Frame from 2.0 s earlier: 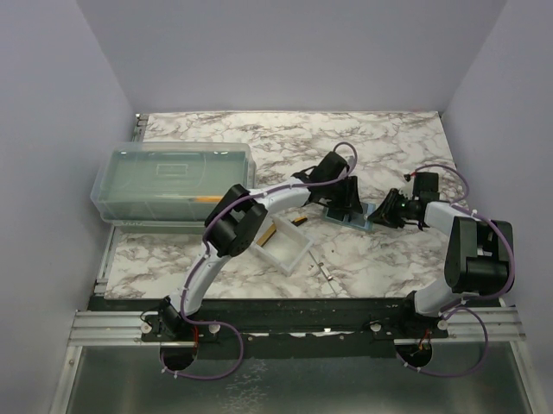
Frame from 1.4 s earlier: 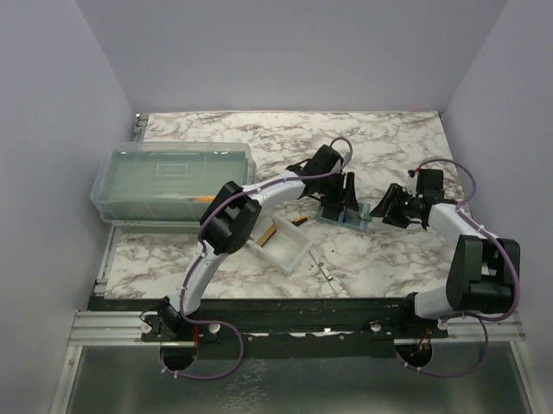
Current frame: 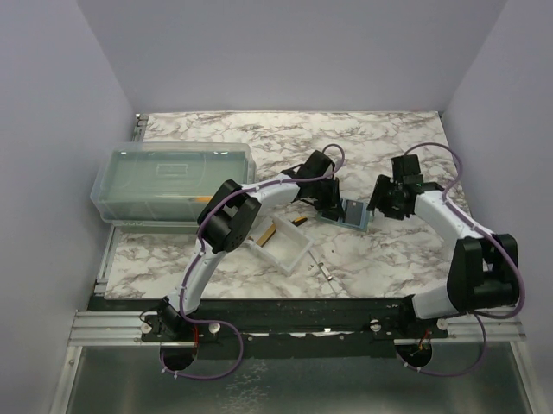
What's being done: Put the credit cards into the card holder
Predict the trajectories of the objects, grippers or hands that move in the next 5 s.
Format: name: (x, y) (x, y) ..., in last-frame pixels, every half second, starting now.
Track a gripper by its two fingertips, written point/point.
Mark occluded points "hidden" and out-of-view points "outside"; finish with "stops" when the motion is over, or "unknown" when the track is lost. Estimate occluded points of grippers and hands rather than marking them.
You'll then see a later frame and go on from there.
robot's left gripper: (344, 215)/(344, 215) (343, 215)/(343, 215) (343, 215)/(343, 215) (343, 215)/(343, 215) (343, 215)/(343, 215) (342, 214)/(342, 214) (340, 215)/(340, 215) (333, 206)/(337, 205) (323, 193)/(332, 193) (290, 214)/(308, 218) (267, 228)/(284, 237)
robot's right gripper: (369, 208)/(385, 214) (344, 204)/(360, 213) (347, 208)/(363, 217) (347, 210)/(363, 219) (347, 209)/(361, 217) (345, 209)/(355, 217) (341, 206)/(350, 214) (338, 204)/(346, 212) (332, 199)/(341, 207) (332, 197)/(344, 203) (339, 213)/(352, 219)

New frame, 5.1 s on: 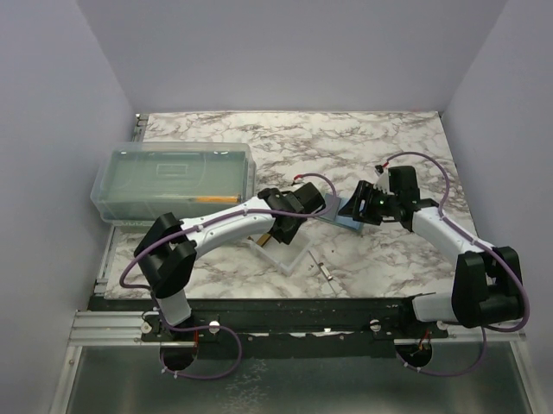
gold card with black stripe: (267, 234) (267, 234) (267, 234) (267, 234) (267, 234) (268, 232) (277, 216) (309, 194) (323, 189) (336, 189) (349, 195)
robot's left gripper: (265, 227)/(280, 236) (262, 226)/(272, 233) (263, 226)/(269, 231) (266, 227)/(268, 229) (268, 228)/(268, 229) (272, 227)/(272, 227) (285, 201)/(285, 201) (309, 186)/(309, 186) (323, 179)/(323, 179) (323, 183)/(323, 183) (319, 192)/(326, 190)
robot's right gripper: (340, 212)/(353, 218) (340, 212)/(354, 217) (341, 212)/(354, 217) (341, 212)/(354, 217) (341, 212)/(354, 217) (341, 212)/(354, 217) (332, 212)/(344, 216) (322, 203)/(323, 207) (326, 198)/(325, 200) (332, 194)/(331, 195) (357, 200)/(357, 200)

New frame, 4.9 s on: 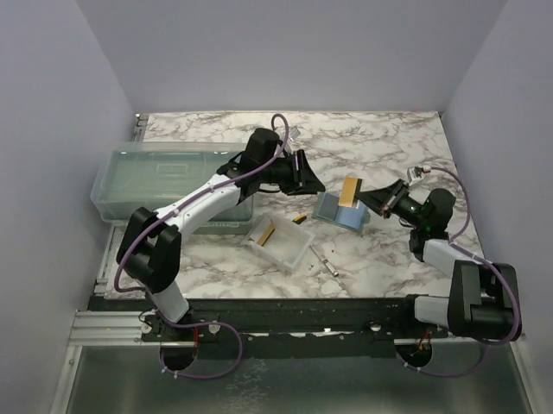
gold card with black stripe: (350, 191) (347, 212) (347, 217) (345, 218) (345, 216) (344, 211) (341, 208) (342, 208) (341, 208) (337, 207) (337, 207)
robot's left gripper: (318, 191)/(325, 189) (328, 201)/(332, 200) (325, 207)/(328, 206) (323, 208)/(325, 208) (323, 208)/(325, 208) (323, 208)/(325, 208) (323, 208)/(325, 208) (324, 209)/(326, 209) (324, 209)/(326, 209) (325, 210)/(328, 209) (310, 200)/(317, 198)
robot's right gripper: (355, 194)/(355, 194) (354, 211)/(354, 211) (353, 217)/(353, 217) (351, 218)/(351, 218) (351, 215)/(351, 215) (349, 212)/(349, 212) (347, 209)/(347, 209) (348, 209)/(348, 209) (348, 208)/(348, 208) (342, 208)/(344, 209) (345, 206)/(350, 210)

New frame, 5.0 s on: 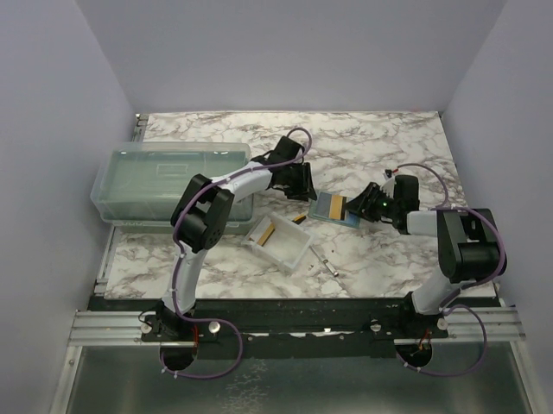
robot's left gripper: (310, 200)/(317, 198) (314, 203)/(316, 203) (317, 204)/(318, 204) (319, 206)/(320, 206) (320, 207)/(323, 206) (306, 200)/(325, 200) (272, 229)/(288, 238) (260, 227)/(272, 235) (260, 226)/(268, 233) stops
robot's right gripper: (345, 206)/(350, 210) (336, 205)/(340, 208) (332, 207)/(334, 208) (333, 209)/(337, 212) (344, 214)/(353, 218) (351, 211)/(363, 215) stops

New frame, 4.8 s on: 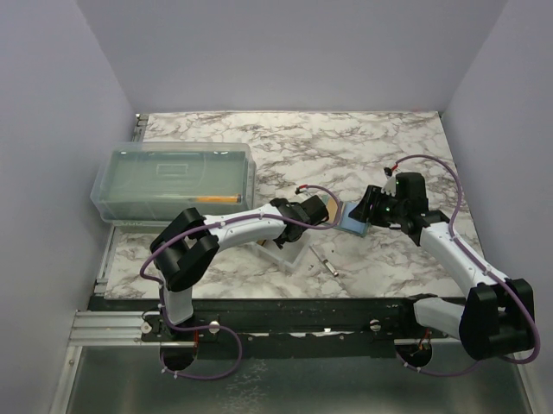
gold card with black stripe: (266, 234) (266, 234) (266, 234) (265, 233) (267, 234) (268, 231) (268, 223) (269, 211) (272, 211) stops
robot's left gripper: (261, 226)/(268, 231) (261, 225)/(267, 230) (263, 225)/(266, 228) (267, 228)/(267, 228) (271, 223)/(271, 223) (269, 221)/(269, 221) (271, 223)/(271, 223) (269, 205)/(269, 205) (271, 203)/(271, 203) stops
robot's right gripper: (350, 214)/(361, 217) (350, 214)/(361, 216) (349, 214)/(360, 217) (349, 214)/(360, 217) (349, 214)/(360, 217) (349, 215)/(359, 218) (336, 216)/(347, 218) (297, 211)/(302, 213) (283, 215)/(285, 217) (284, 220)/(285, 221) (281, 219)/(282, 220)

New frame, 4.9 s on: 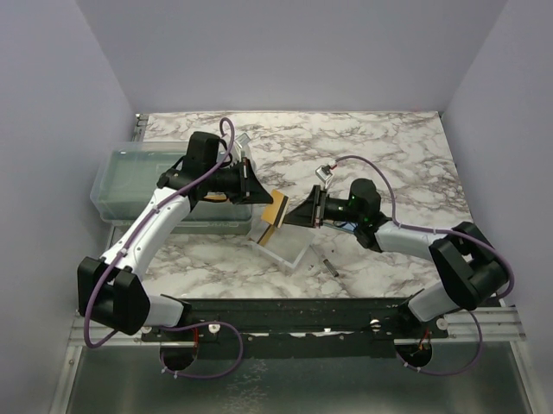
gold card with black stripe: (275, 208) (273, 213) (271, 217) (265, 214) (263, 210) (305, 211) (326, 216) (333, 218) stops
black card: (276, 210) (279, 217) (281, 223) (280, 226) (283, 237) (285, 247) stops
robot's left gripper: (273, 200)/(273, 200) (272, 205)/(272, 205) (268, 208)/(268, 208) (263, 206)/(263, 206) (261, 203)/(261, 203) (308, 206)/(308, 206) (337, 205)/(337, 205) (336, 212)/(336, 212) stops
robot's right gripper: (282, 220)/(283, 221) (283, 224)/(283, 224) (286, 231)/(286, 231) (282, 227)/(282, 227) (288, 241)/(296, 241) (349, 204)/(354, 207) (362, 223)/(365, 225) stops

